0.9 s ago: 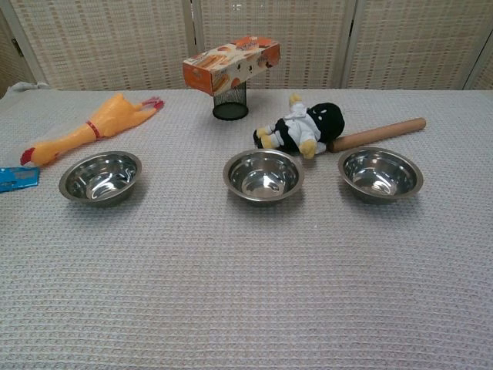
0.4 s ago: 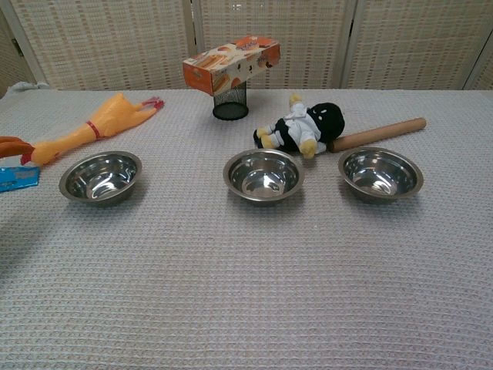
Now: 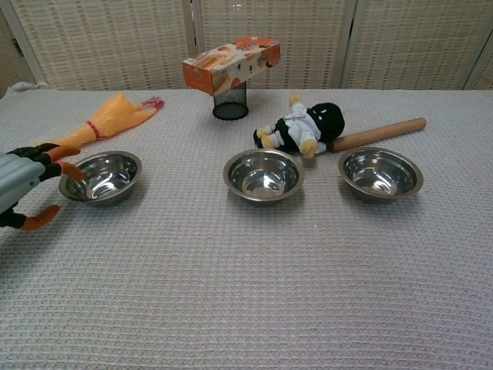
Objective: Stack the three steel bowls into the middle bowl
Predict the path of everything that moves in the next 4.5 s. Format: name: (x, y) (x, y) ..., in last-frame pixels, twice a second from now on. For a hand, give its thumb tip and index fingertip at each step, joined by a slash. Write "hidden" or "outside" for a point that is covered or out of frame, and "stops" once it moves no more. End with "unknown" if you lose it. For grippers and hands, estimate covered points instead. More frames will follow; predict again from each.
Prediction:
steel bowl: (101, 179) (106, 155) (210, 146) (255, 171) (264, 176) stops
steel bowl: (380, 175) (380, 175) (380, 175) (380, 175) (380, 175) (380, 175) (367, 160) (298, 142) (263, 174) (263, 174)
left robot hand: (58, 207)/(82, 178) (90, 175)/(92, 166) (186, 163)/(191, 155) (224, 185)/(255, 140) (147, 187)/(186, 125) outside outside outside outside outside
right robot hand: outside outside outside outside outside (408, 208)/(390, 179) (381, 187)/(381, 178) (319, 168)/(311, 146) (300, 189)/(266, 117) outside

